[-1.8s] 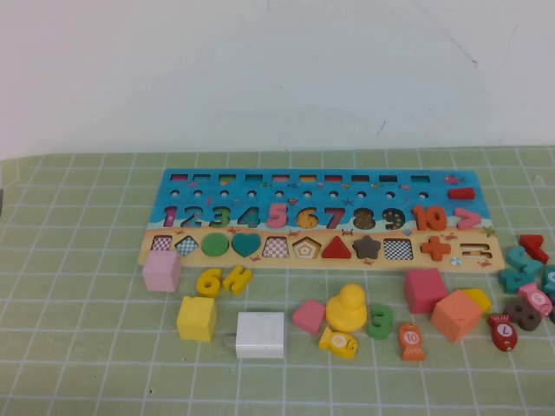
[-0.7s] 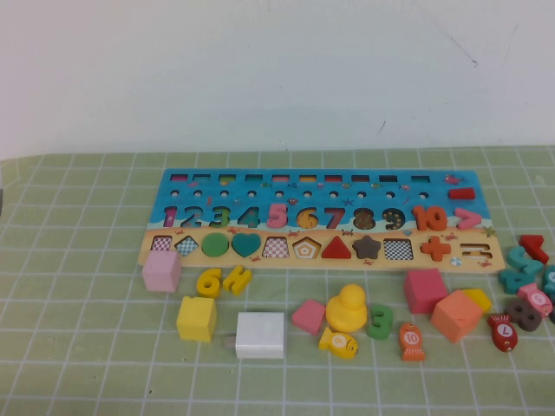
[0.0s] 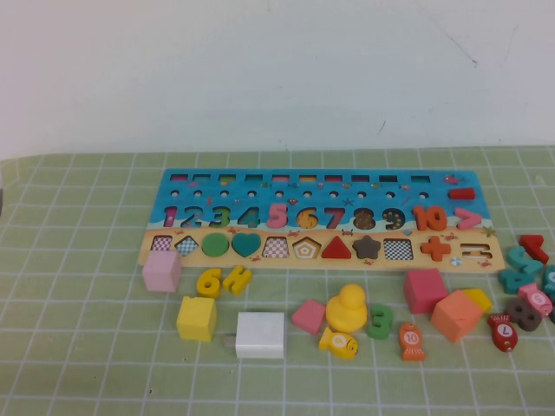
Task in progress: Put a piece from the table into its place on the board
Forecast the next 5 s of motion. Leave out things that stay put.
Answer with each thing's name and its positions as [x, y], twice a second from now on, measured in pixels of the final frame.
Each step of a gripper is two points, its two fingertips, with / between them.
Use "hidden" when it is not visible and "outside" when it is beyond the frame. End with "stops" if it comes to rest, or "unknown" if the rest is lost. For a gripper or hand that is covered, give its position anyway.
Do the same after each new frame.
black robot gripper: outside outside outside outside [141, 231]/[169, 232] [167, 250]/[194, 259] [199, 274]/[225, 292] [197, 273]/[223, 289] [195, 275]/[220, 290] [194, 280]/[219, 295] [193, 284]/[218, 297]

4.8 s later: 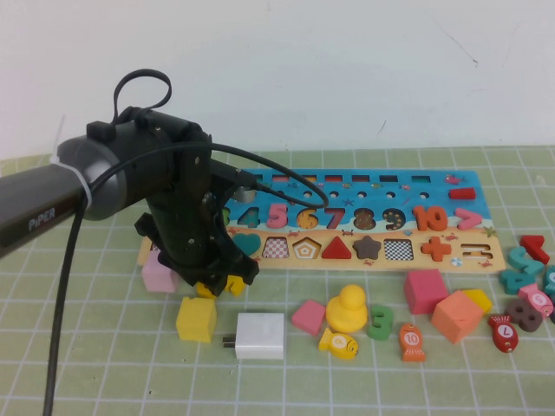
yellow number 6 piece: [209, 283] [210, 283] [210, 284] [226, 252] [259, 203] [284, 204] [302, 212] [305, 216] stops
black robot gripper: [193, 283]/[218, 296] [194, 285]/[218, 298] [195, 288]/[219, 301] [213, 256]/[236, 267] [250, 204]/[272, 212] [273, 206]/[295, 214] [289, 216]/[310, 225] [292, 221]/[313, 231] [292, 221]/[315, 231] [290, 221]/[318, 231] [300, 164]/[326, 173]

